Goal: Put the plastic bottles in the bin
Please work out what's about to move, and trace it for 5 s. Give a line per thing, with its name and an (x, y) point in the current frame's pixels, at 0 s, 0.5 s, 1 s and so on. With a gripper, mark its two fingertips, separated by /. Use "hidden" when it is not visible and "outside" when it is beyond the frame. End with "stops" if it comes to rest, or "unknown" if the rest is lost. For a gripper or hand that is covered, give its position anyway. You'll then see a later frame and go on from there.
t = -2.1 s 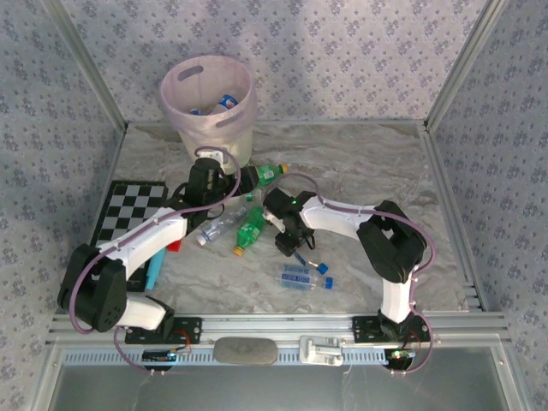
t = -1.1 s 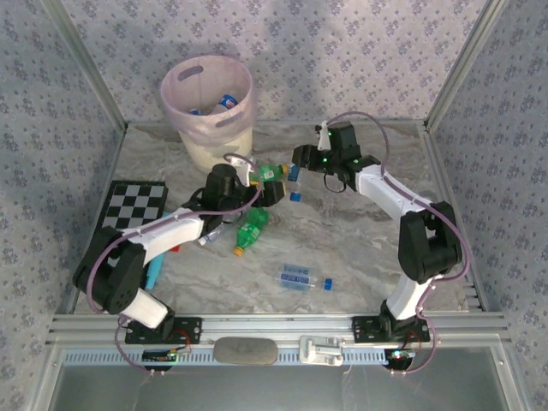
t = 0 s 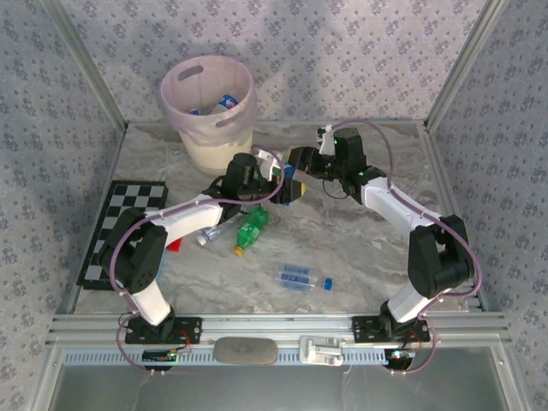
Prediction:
slim clear bottle with blue label and cap: (289, 176) (284, 174) (252, 131) (214, 83) (202, 76) (200, 85) (205, 104) hidden (204, 108) stops
robot's left gripper: (291, 184)/(303, 186) (287, 184)/(298, 186) (269, 168)/(283, 171) (213, 91)/(232, 98) (192, 84)/(210, 89) (194, 95)/(211, 98) (188, 96)/(218, 98) (218, 113)/(248, 120) (210, 169)/(238, 169) (202, 181)/(229, 177) (202, 181)/(229, 176)
robot's right gripper: (287, 157)/(296, 162) (289, 154)/(306, 162) (302, 162)/(324, 169) (297, 171)/(322, 175) (299, 175)/(324, 178) (301, 177)/(327, 179) (303, 179)/(330, 180) (289, 204)/(316, 195) (271, 252)/(291, 229) (278, 288)/(289, 259) (284, 289)/(291, 268)

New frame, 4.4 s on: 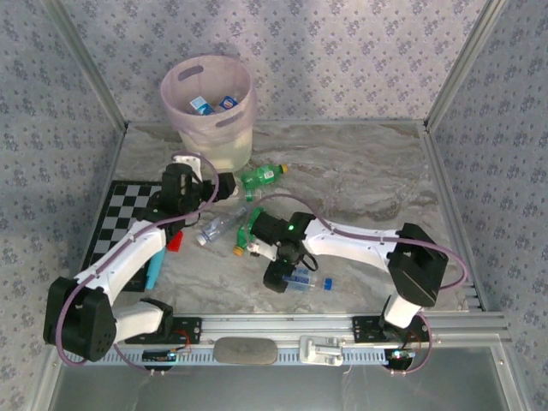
wide clear bottle with blue cap: (304, 279) (304, 274) (305, 269) (301, 215) (292, 179) (284, 180) (285, 185) (284, 184) (283, 188) (268, 161) (238, 106)
robot's left gripper: (202, 180)/(230, 176) (202, 181)/(229, 176) (203, 183)/(229, 177) (219, 180)/(244, 176) (263, 192)/(284, 195) (277, 188)/(298, 193) (280, 178)/(295, 184) (280, 179)/(294, 184) (279, 186)/(291, 190) (268, 177)/(281, 181) (235, 105)/(251, 112)
robot's right gripper: (276, 283)/(289, 255) (283, 291)/(292, 266) (286, 276)/(293, 264) (285, 205)/(297, 200) (287, 161)/(299, 162) (280, 160)/(291, 162) (278, 166)/(288, 168) (276, 165)/(290, 168) (283, 162)/(300, 166) (296, 166)/(319, 174) (298, 173)/(321, 181)

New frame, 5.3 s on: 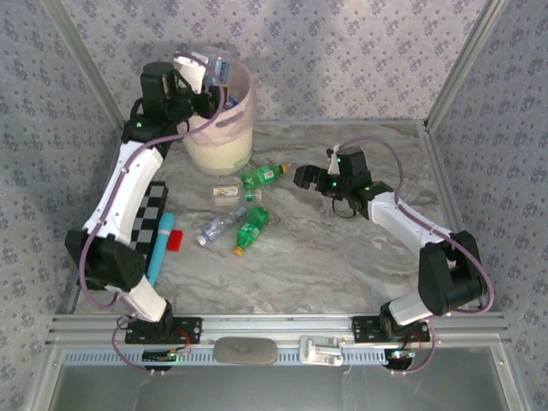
wide clear bottle with blue cap: (217, 77) (217, 88) (218, 98) (218, 102) (218, 101) (218, 101) (218, 101) (218, 101) (218, 101) (218, 101) hidden
green bottle with yellow cap: (251, 229) (251, 229) (251, 229) (251, 229) (251, 229) (251, 230) (253, 231) (255, 232) (258, 233) (258, 215) (238, 147)
robot's left gripper: (206, 81)/(224, 87) (197, 83)/(215, 89) (192, 92)/(220, 100) (188, 89)/(219, 96) (214, 156)/(241, 160) (237, 202)/(262, 206) (242, 223)/(267, 227) (248, 226)/(272, 231) (254, 228)/(269, 232) (256, 211)/(272, 215) (237, 147)/(253, 150)

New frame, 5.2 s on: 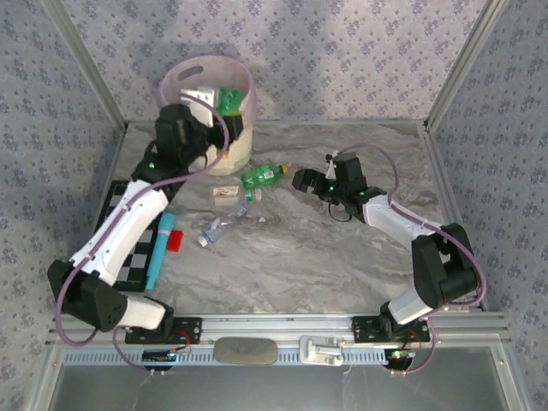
green bottle with yellow cap: (228, 118) (205, 75) (211, 81) (223, 95) (220, 100) (210, 103) hidden hidden (179, 97) stops
robot's left gripper: (222, 112)/(239, 115) (192, 61)/(210, 65) (206, 76)/(222, 79) (209, 86)/(237, 88) (203, 76)/(231, 77) (237, 87)/(257, 87) (217, 94)/(240, 92) (210, 88)/(239, 89) (195, 164)/(223, 163) (195, 212)/(222, 206) (211, 221)/(239, 222)

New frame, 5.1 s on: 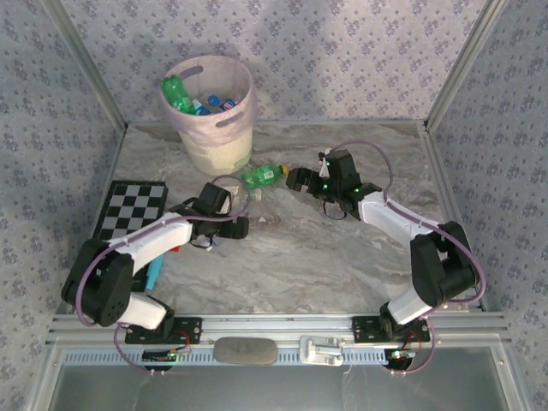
clear bottle with white cap: (223, 228) (230, 231) (240, 216) (253, 163) (227, 79) (223, 62) (227, 89) stops
robot's left gripper: (214, 224)/(242, 227) (224, 230)/(244, 235) (231, 230)/(245, 235) (246, 169)/(261, 174) (218, 82)/(235, 85) (213, 63)/(229, 64) (217, 83)/(236, 78) (209, 83)/(236, 74) (206, 121)/(233, 118) (212, 167)/(237, 169) (217, 178)/(242, 183)

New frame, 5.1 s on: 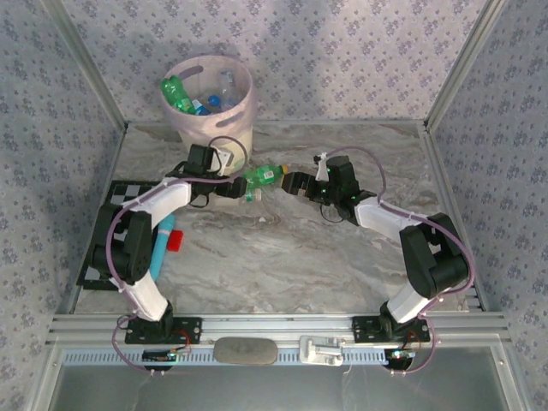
square clear bottle with green neck band: (235, 196) (240, 199) (239, 199) (239, 196) (241, 170) (238, 118) (222, 92) (212, 85) (212, 97) stops
robot's left gripper: (217, 180)/(242, 186) (226, 194)/(251, 202) (227, 204)/(251, 214) (229, 207)/(243, 213) (234, 181)/(249, 187) (212, 98)/(230, 101) (201, 70)/(218, 68) (197, 93)/(226, 88) (203, 101)/(235, 99) (226, 169)/(255, 162) (242, 190)/(266, 175)
robot's right gripper: (283, 181)/(303, 188) (285, 178)/(306, 184) (286, 178)/(306, 184) (286, 179)/(306, 185) (287, 181)/(307, 187) (288, 183)/(309, 188) (294, 182)/(317, 186) (297, 183)/(320, 187) (297, 183)/(320, 187) (297, 185)/(320, 189) (301, 189)/(324, 193)

